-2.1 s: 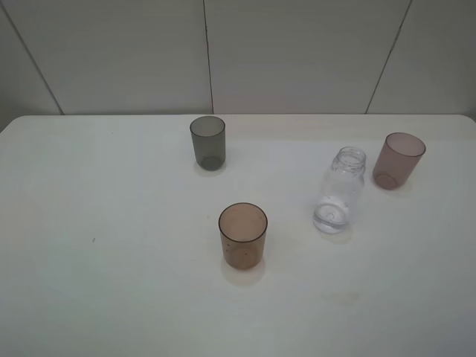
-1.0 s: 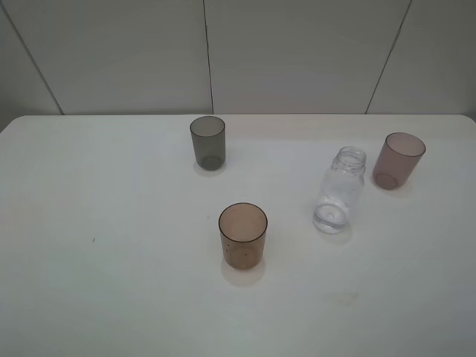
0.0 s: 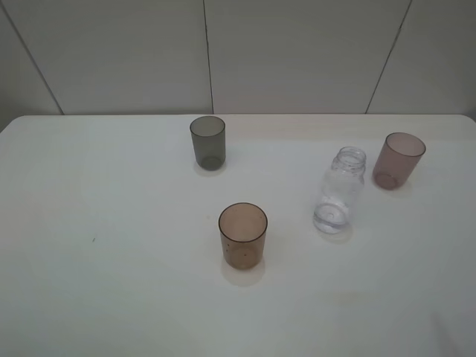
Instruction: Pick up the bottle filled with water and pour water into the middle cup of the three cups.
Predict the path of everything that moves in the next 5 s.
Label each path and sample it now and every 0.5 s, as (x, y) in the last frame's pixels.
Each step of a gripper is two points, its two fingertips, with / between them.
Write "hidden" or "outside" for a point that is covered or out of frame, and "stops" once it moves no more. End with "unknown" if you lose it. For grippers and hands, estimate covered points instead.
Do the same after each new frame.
clear plastic bottle: (340, 191) (340, 191) (340, 191) (340, 191) (340, 191) (340, 191) (340, 191) (341, 190) (345, 190) (354, 189) (361, 188)
black robot gripper: outside outside outside (329, 199)/(380, 181) (326, 217)/(378, 202) (322, 224)/(375, 209) (315, 206)/(367, 194) (309, 189)/(360, 179) (318, 194)/(356, 186) (326, 193)/(361, 187) (333, 194)/(370, 187)

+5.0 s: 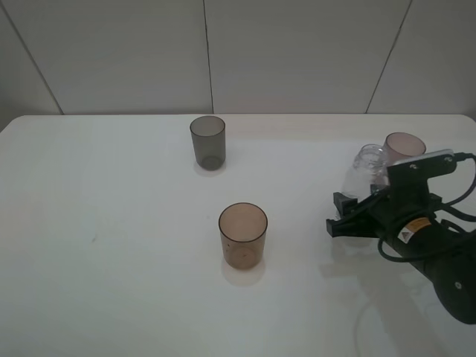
clear plastic bottle: (361, 188) (370, 170) (355, 163) (340, 163) (336, 173) (322, 174) (301, 175) (290, 166) (288, 155) (285, 156) (282, 158)
black robot gripper: (334, 194)/(371, 187) (337, 180)/(376, 172) (324, 181)/(362, 166) (315, 190)/(346, 159) (318, 201)/(340, 162) (311, 198)/(325, 156) (295, 198)/(303, 154) (290, 187)/(289, 143) (291, 174)/(282, 130) (292, 171)/(276, 131) (293, 169)/(270, 132)

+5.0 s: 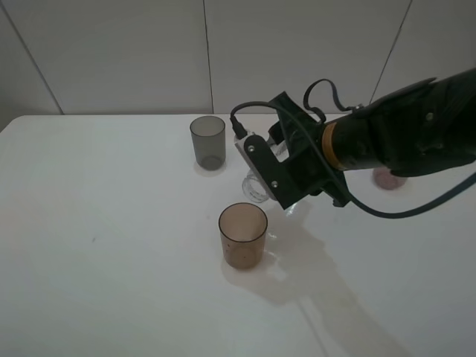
clear plastic bottle: (282, 158) (278, 155) (275, 155) (278, 154) (277, 154) (276, 155) (274, 155) stops
black robot gripper: (293, 170)/(270, 132) (289, 165)/(266, 128) (286, 165)/(264, 128) (291, 163)/(268, 127) (291, 163)/(266, 128) (290, 162)/(263, 130) (289, 161)/(260, 130) (289, 160)/(258, 132) (290, 159)/(255, 135) (289, 159)/(253, 137) (288, 158)/(250, 139)

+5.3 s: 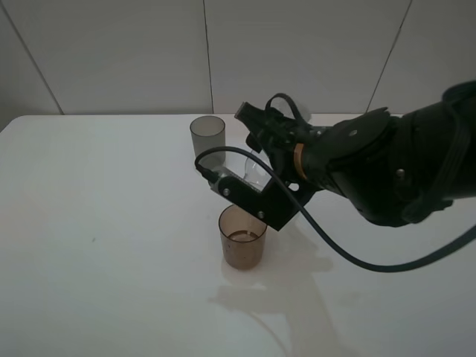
clear plastic bottle: (270, 154) (269, 153) (268, 151) (266, 148) (264, 147) (259, 153) (278, 147) (313, 152) (328, 166) (331, 177) (334, 188)
black robot gripper: (287, 158)/(248, 140) (285, 157)/(245, 141) (283, 157)/(242, 142) (281, 155)/(240, 141) (279, 153)/(237, 139) (275, 158)/(242, 132) (278, 165)/(284, 130) (292, 169)/(327, 147) (299, 174)/(341, 160) (301, 180)/(346, 168) (302, 186)/(350, 175)

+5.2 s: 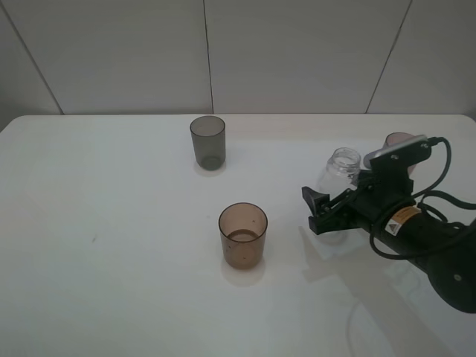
black robot gripper: (303, 189)/(352, 178) (312, 144)/(369, 130) (327, 100)/(385, 89) (346, 86)/(408, 80) (373, 119)/(429, 108) (415, 103)/(461, 92) outside outside outside outside outside

